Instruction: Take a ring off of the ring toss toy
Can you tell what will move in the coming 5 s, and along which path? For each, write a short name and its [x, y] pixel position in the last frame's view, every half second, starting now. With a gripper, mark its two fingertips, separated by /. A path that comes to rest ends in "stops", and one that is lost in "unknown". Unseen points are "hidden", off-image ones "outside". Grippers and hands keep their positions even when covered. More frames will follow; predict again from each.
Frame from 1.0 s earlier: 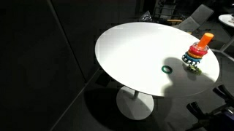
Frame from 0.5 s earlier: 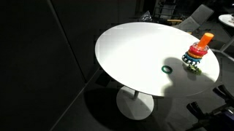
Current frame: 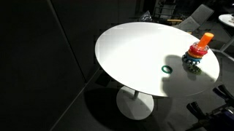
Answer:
gripper: outside outside/[229, 8] outside/[216, 23] [231, 28]/[213, 30] [230, 28]/[212, 30] [224, 33]/[207, 33] [217, 41]/[201, 41] [215, 45]/[199, 45] [214, 47]/[198, 47] [211, 48]/[196, 48] [210, 48]/[195, 48]

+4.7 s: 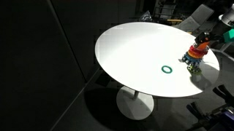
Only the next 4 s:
clear plastic ring: [201, 47] [200, 47] [199, 47] [200, 44] [205, 37] [205, 34] [203, 37] [196, 53] [191, 65]
lime green patterned ring: [194, 70] [194, 70] [194, 70] [194, 70] [194, 70] [194, 70] [195, 70] [198, 72] [200, 73]
gripper: [211, 48]/[195, 48] [209, 49]/[194, 49] [207, 50]/[193, 50] [207, 48]/[194, 47] [213, 41]/[199, 40] [217, 34]/[202, 32] [215, 39]/[200, 39] [214, 49]/[199, 50] [211, 55]/[197, 56]

